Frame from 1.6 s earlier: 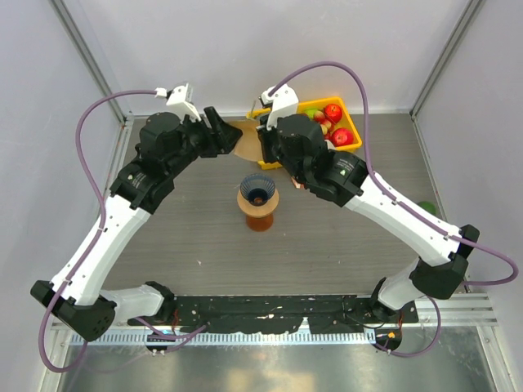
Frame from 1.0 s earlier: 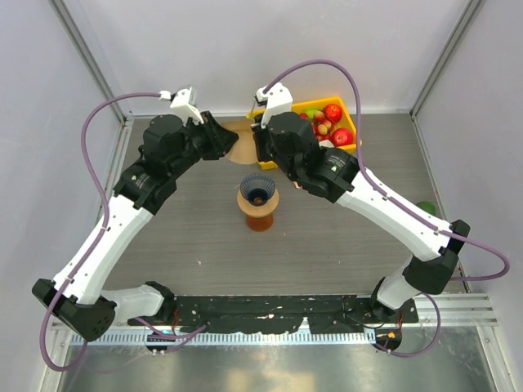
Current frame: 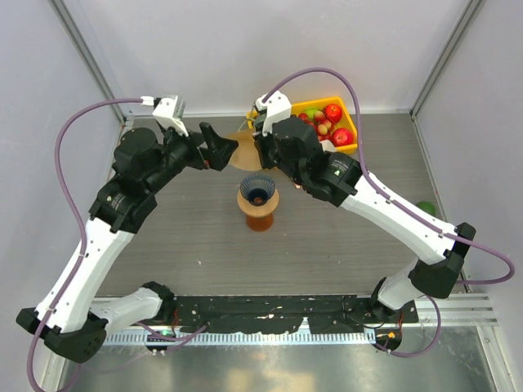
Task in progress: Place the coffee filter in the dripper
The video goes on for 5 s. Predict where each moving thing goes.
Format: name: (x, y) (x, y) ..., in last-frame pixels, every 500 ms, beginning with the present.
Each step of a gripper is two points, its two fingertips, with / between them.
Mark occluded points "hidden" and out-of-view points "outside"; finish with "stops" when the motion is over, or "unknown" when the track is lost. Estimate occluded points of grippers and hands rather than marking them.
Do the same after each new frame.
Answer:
brown paper coffee filter: (248, 150) (246, 152) (244, 153) (239, 152) (229, 147) (232, 146) (234, 145) (239, 146) (241, 152) stops
robot's left gripper: (208, 135)/(237, 141) (217, 139)/(242, 148) (224, 143)/(236, 147) (235, 151)/(236, 151) (226, 147)/(226, 147) (230, 147)/(230, 147) (231, 147)/(232, 147) (231, 150)/(237, 150) (218, 142)/(234, 143) (220, 143)/(235, 144) (225, 144)/(234, 145)
robot's right gripper: (257, 143)/(257, 143) (252, 147)/(253, 147) (251, 146)/(252, 146) (247, 145)/(248, 145) (245, 147)/(271, 135) (243, 140)/(258, 133) (248, 137)/(249, 137) (248, 140)/(248, 139) (249, 147)/(250, 147) stops

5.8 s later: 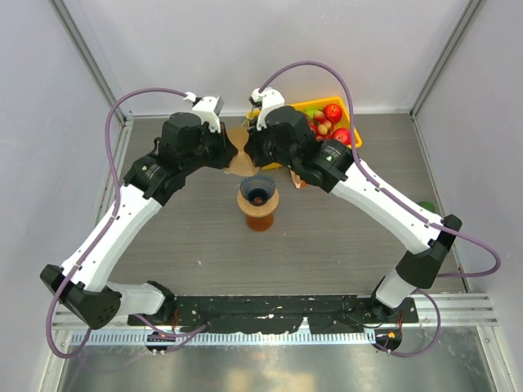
brown paper coffee filter: (243, 152) (252, 156) (258, 171) (258, 177) (257, 179) (257, 184) (257, 184) (257, 186) stops
robot's left gripper: (237, 150)/(237, 150) (218, 149)/(247, 155) (194, 159)/(219, 168) (195, 164)/(220, 170) (194, 165)/(219, 171) (189, 167)/(214, 173) (178, 166)/(204, 168) (173, 169)/(200, 169) stops
robot's right gripper: (246, 149)/(247, 148) (259, 152)/(259, 152) (266, 171)/(267, 171) (261, 177)/(261, 176) (262, 179)/(263, 178) (257, 178)/(273, 166) (254, 183)/(258, 174) (253, 186)/(254, 185) (254, 194)/(254, 193) stops

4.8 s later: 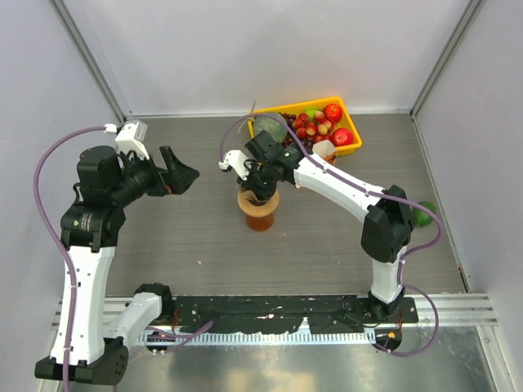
robot's left gripper: (171, 172)/(197, 171) (172, 172)/(198, 171) (174, 175)/(199, 174) (196, 182)/(205, 181) (219, 188)/(227, 188) (226, 192)/(235, 194) (232, 192)/(240, 194) (240, 191)/(241, 192) (247, 187)/(247, 187) (250, 183)/(251, 183) (240, 181)/(245, 183)
robot's right gripper: (255, 198)/(256, 197) (256, 195)/(256, 194) (256, 190)/(256, 190) (256, 175)/(256, 174) (277, 166)/(281, 162) (273, 174)/(280, 168) (274, 174)/(278, 171) (270, 177)/(271, 177) (262, 185)/(263, 184) (259, 188)/(259, 187) (264, 185)/(266, 184)

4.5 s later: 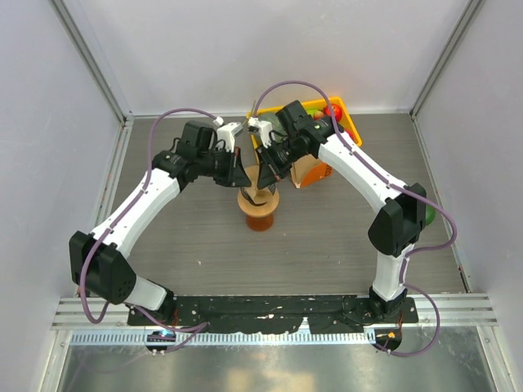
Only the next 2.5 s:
robot's left gripper: (250, 183)/(251, 183) (240, 181)/(245, 183) (232, 184)/(241, 186) (228, 183)/(240, 187) (216, 178)/(238, 184) (177, 167)/(203, 174)
robot's right gripper: (259, 188)/(259, 187) (264, 185)/(265, 184) (266, 181)/(272, 176) (270, 178)/(278, 171) (274, 172)/(283, 165) (303, 164)/(325, 148)

